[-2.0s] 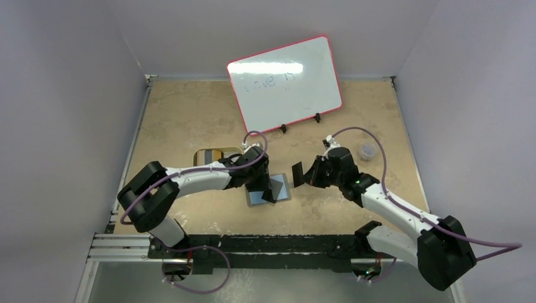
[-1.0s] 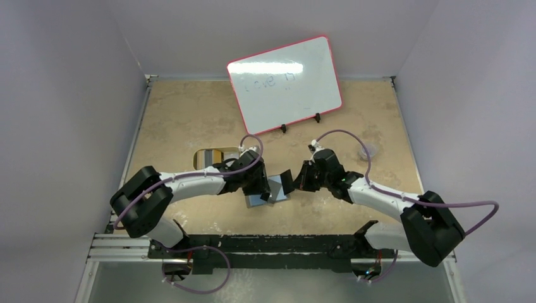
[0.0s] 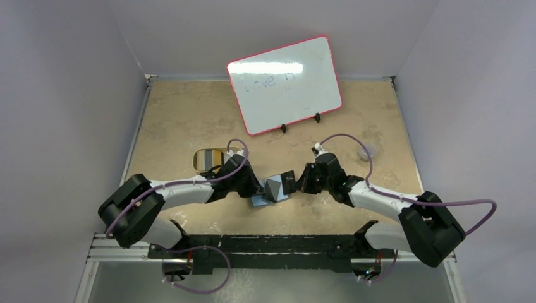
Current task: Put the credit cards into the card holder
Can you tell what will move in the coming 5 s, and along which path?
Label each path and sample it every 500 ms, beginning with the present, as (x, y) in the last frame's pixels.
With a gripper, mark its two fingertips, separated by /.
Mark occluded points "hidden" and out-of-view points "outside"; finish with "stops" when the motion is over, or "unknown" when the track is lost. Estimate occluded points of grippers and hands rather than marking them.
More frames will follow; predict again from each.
dark grey credit card: (271, 189) (269, 188) (269, 187) (270, 188) (271, 189) (269, 190) (270, 190) (274, 188) (277, 188) (281, 187) (283, 186)
robot's left gripper: (264, 191)/(264, 191) (262, 189)/(262, 189) (263, 189)/(264, 188) (266, 190)/(266, 190) (266, 191)/(266, 191) (262, 193)/(263, 193) (267, 192)/(268, 192) (270, 191)/(274, 188) (267, 187)/(273, 183) (270, 188)/(277, 185) (280, 183)/(288, 180)

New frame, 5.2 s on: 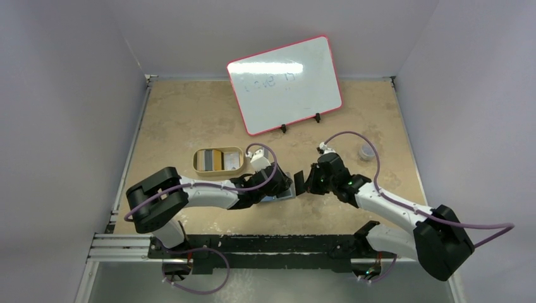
black credit card: (299, 182) (298, 174) (284, 174) (282, 180) (281, 182) (283, 183) stops
robot's left gripper: (284, 183)/(291, 180) (263, 176)/(270, 173) (246, 189)/(252, 187) (249, 189)/(255, 186) (252, 192)/(258, 189) (258, 192)/(259, 192) stops
robot's right gripper: (303, 187)/(303, 187) (302, 179)/(302, 179) (288, 177)/(288, 177) (286, 184)/(286, 184) (286, 185)/(286, 185) (286, 188)/(286, 188) stops

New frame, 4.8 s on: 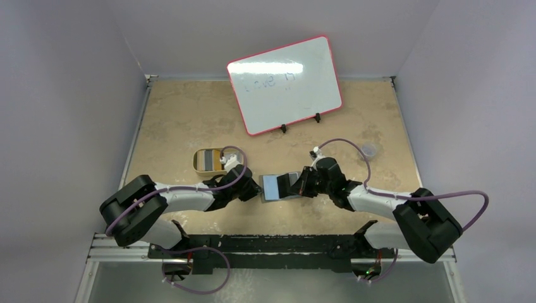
black credit card: (285, 186) (286, 186) (285, 186) (283, 185) (284, 186) (280, 186) (278, 187) (276, 187) (275, 187) (271, 188) (266, 190)
robot's right gripper: (288, 190)/(288, 190) (289, 190)/(289, 190) (289, 190)/(289, 190) (286, 190)/(286, 190) (288, 190)/(288, 190) (284, 192)/(284, 192) (286, 190)/(289, 191) (282, 183)/(287, 184) (275, 186)/(279, 186) (275, 188)/(279, 187) (284, 185)/(289, 185)

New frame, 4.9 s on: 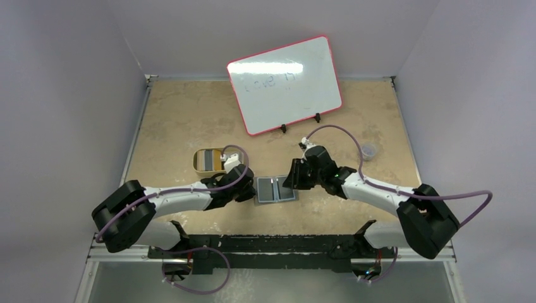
grey card holder with blue sleeves: (276, 189) (277, 188) (280, 187) (282, 187) (284, 187) stops
black credit card: (265, 190) (267, 188) (270, 186) (272, 186) (274, 186) stops
robot's left gripper: (255, 192)/(256, 191) (257, 188)/(258, 188) (262, 184)/(265, 183) (267, 183)/(269, 183) (271, 183)/(272, 183) (273, 184)/(275, 183) (274, 183)/(275, 183) (275, 184)/(277, 183) stops

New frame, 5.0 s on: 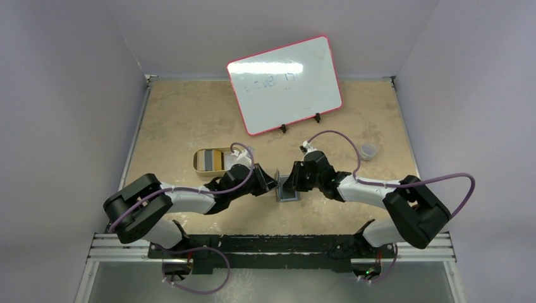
robot's left gripper: (278, 184)/(280, 183) (279, 184)/(280, 183) (276, 184)/(276, 184) (264, 188)/(266, 187) (246, 173)/(254, 170) (193, 149)/(209, 143) (201, 161)/(217, 160) (204, 161)/(221, 161) (205, 158)/(210, 158) stops
robot's right gripper: (284, 185)/(286, 186) (284, 185)/(286, 186) (287, 187)/(290, 187) (288, 174)/(291, 175) (272, 182)/(280, 182) (267, 191)/(275, 190) stops

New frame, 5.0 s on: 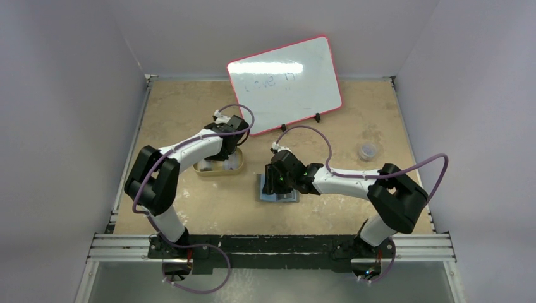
gold credit card with black stripe: (217, 161) (217, 161) (217, 161) (219, 157) (233, 148) (259, 165) (274, 182) (271, 188) stops
robot's left gripper: (206, 157)/(211, 157) (208, 156)/(211, 157) (209, 156)/(211, 156) (213, 152)/(214, 152) (233, 145)/(234, 145) (264, 166)/(264, 166) (273, 185)/(273, 185) (270, 189)/(271, 189) (272, 188)/(272, 188) (275, 186)/(276, 186) (273, 187)/(278, 184)
robot's right gripper: (264, 191)/(271, 190) (263, 192)/(271, 191) (263, 192)/(271, 191) (263, 192)/(271, 191) (263, 190)/(271, 189) (279, 185)/(286, 185) (285, 187)/(291, 187) stops

